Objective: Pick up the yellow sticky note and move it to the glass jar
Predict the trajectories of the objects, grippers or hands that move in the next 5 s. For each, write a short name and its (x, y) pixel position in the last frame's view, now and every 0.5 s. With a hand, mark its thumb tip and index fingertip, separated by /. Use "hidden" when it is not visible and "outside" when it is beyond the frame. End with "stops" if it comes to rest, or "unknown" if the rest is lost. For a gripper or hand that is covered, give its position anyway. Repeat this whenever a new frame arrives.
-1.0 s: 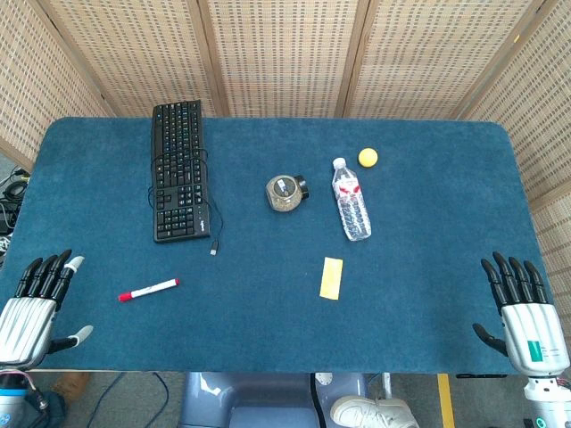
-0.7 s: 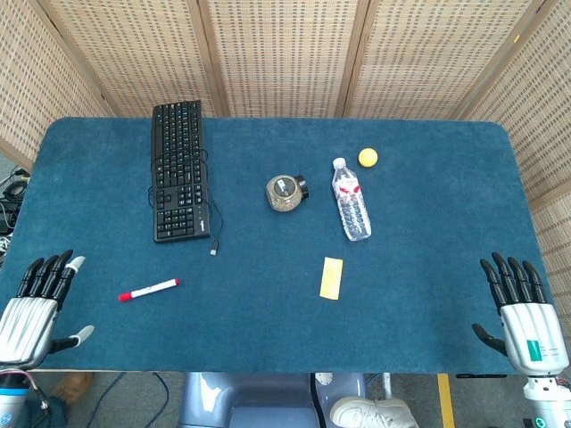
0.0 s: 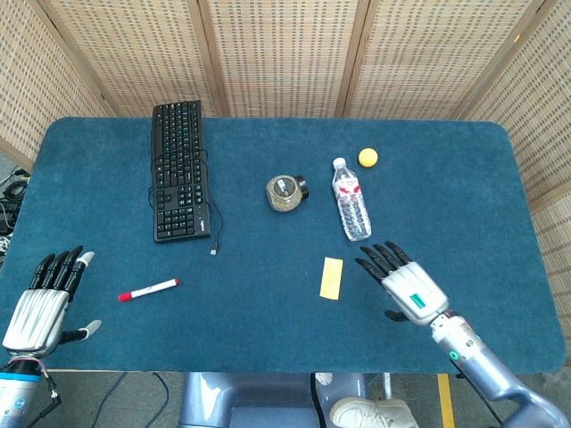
right robot hand: (386, 313)/(357, 259) (341, 302)/(309, 261) (334, 305)/(303, 265) (329, 304)/(300, 264) (331, 293)/(307, 255) (328, 277)/(307, 244) (329, 297)/(309, 264) (329, 300)/(311, 270) (329, 297)/(314, 272) (329, 294)/(319, 280) (327, 289)/(321, 281)

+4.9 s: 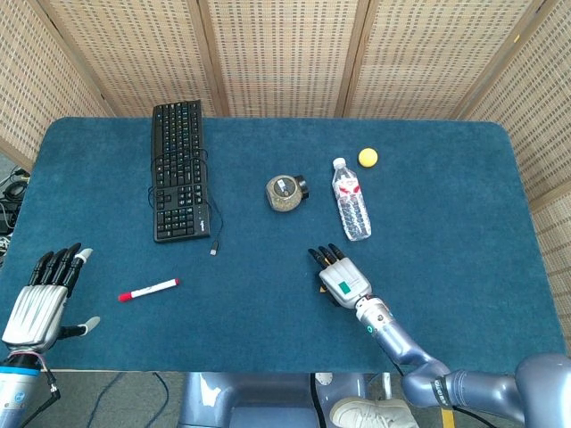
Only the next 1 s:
yellow sticky note: (330, 276) (327, 267) (309, 249)
right robot hand: (327, 292)/(321, 284) (324, 277)/(319, 269) (305, 257)/(300, 248)

